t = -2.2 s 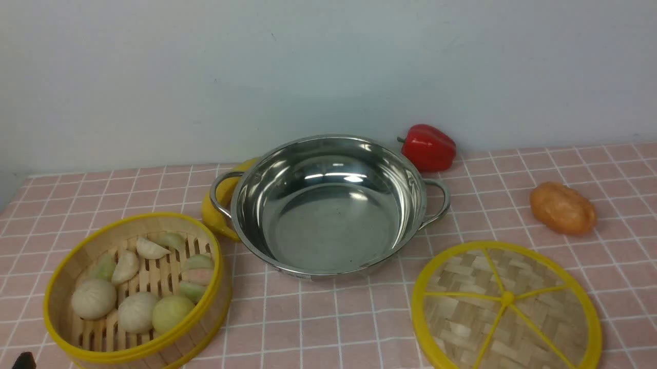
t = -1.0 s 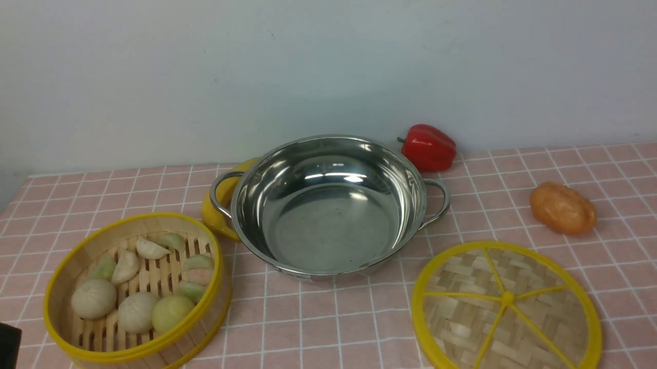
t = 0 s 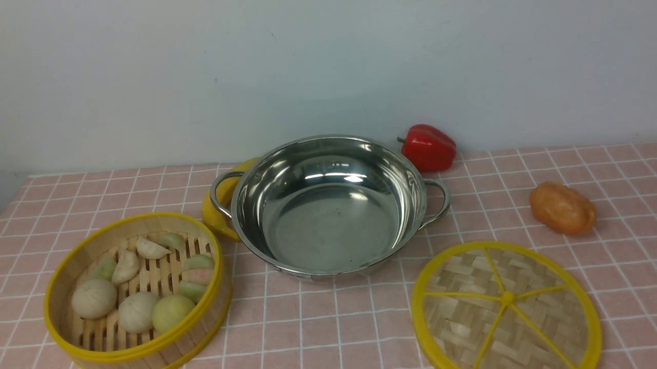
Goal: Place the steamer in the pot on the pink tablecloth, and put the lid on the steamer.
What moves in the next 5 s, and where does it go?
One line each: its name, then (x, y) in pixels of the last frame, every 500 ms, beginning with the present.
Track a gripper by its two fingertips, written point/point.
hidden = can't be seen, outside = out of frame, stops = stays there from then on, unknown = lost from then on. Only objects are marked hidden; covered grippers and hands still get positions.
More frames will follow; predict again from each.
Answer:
yellow-rimmed bamboo steamer with dumplings: (138, 293) (138, 293) (138, 293) (138, 293) (139, 293) (104, 232) (222, 164) (316, 171) (323, 198) (326, 202) (326, 203)
robot's left gripper: outside outside (6, 297)/(34, 294) (40, 297)/(64, 295) (56, 302)/(61, 302) outside (135, 122)/(139, 122) (255, 162)/(258, 162) (259, 190)/(262, 191) (253, 188)/(269, 190) (234, 52)/(268, 53)
robot's right gripper: outside outside (603, 308)/(625, 306) (601, 310)/(622, 307) (600, 312)/(621, 309) (597, 324)/(618, 321) (597, 324)/(618, 321) (596, 324)/(617, 322) (595, 327)/(616, 325) (595, 328)/(616, 327) (558, 247)/(576, 247)

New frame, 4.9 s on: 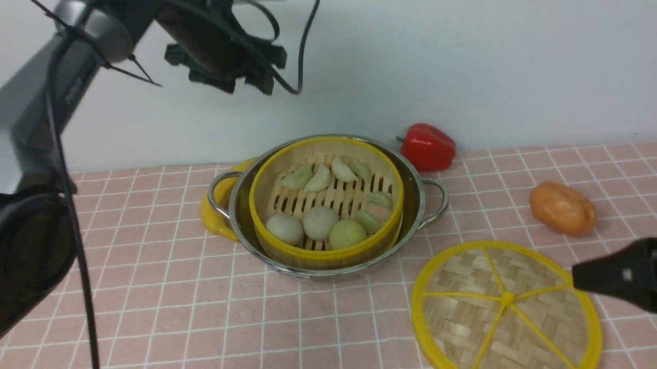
woven bamboo lid with yellow spokes: (506, 311) (506, 311) (506, 311) (506, 304) (508, 273) (510, 241) (442, 187) (342, 184) (334, 192) stops
robot's left gripper: (237, 85)/(270, 86) outside outside (30, 250)/(30, 250) (46, 258)/(46, 258) stops
robot's right gripper: (580, 280)/(599, 280) (389, 313)/(404, 301) (503, 256)/(526, 246) (505, 280)/(525, 273) (500, 299)/(520, 292) (527, 281)/(540, 276) (399, 144)/(411, 140) (341, 164)/(352, 160) (334, 173)/(344, 169) (331, 170)/(341, 165) (328, 171)/(337, 167)

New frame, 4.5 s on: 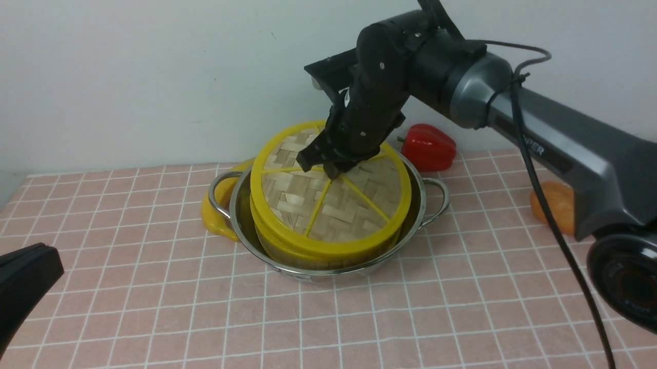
robot's left gripper: (46, 260)/(48, 261) (46, 260)/(48, 261) (46, 260)/(48, 261) (47, 262)/(49, 263) (47, 263)/(51, 265) outside/(7, 201) (13, 222)/(29, 229) (11, 221)/(32, 230) (9, 221)/(33, 231) stops
robot's right gripper: (331, 170)/(341, 165) (328, 171)/(337, 167) (321, 170)/(331, 165) (319, 176)/(328, 171) (316, 170)/(333, 162) outside (553, 172)/(554, 171) (568, 198)/(569, 197) outside outside outside

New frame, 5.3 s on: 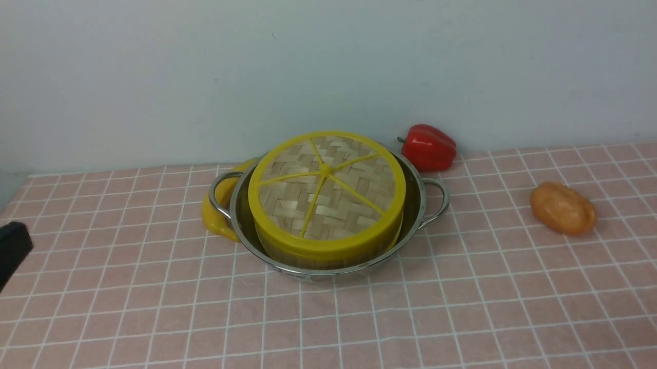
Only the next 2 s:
robot's left gripper: outside/(21, 237) outside/(13, 358) outside/(24, 367) stops

